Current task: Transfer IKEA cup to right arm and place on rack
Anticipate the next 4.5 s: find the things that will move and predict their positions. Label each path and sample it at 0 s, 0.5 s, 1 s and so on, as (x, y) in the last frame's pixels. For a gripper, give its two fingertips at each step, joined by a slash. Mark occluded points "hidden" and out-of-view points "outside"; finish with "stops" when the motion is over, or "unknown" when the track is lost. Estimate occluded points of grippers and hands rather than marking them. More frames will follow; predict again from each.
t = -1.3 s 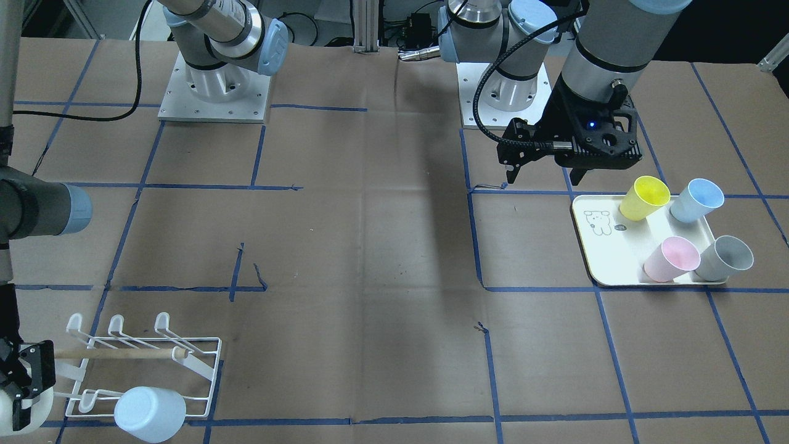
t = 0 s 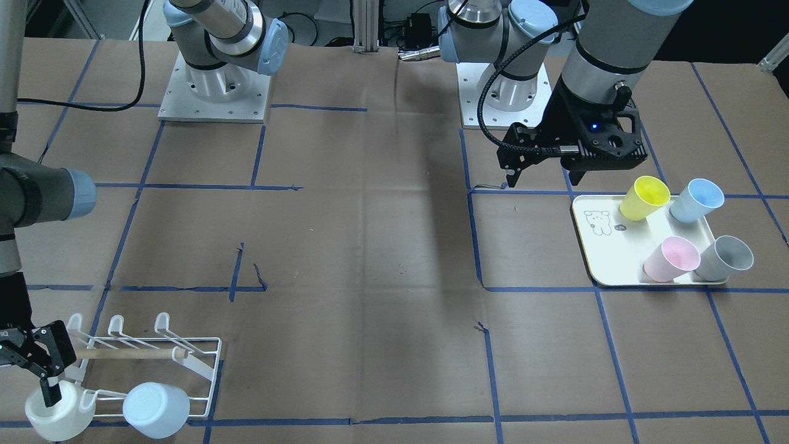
robot's right gripper: (51, 402)/outside (54, 383)/outside (102, 306)/(33, 309) (187, 204)/(122, 203) (222, 162)/(159, 161) stops

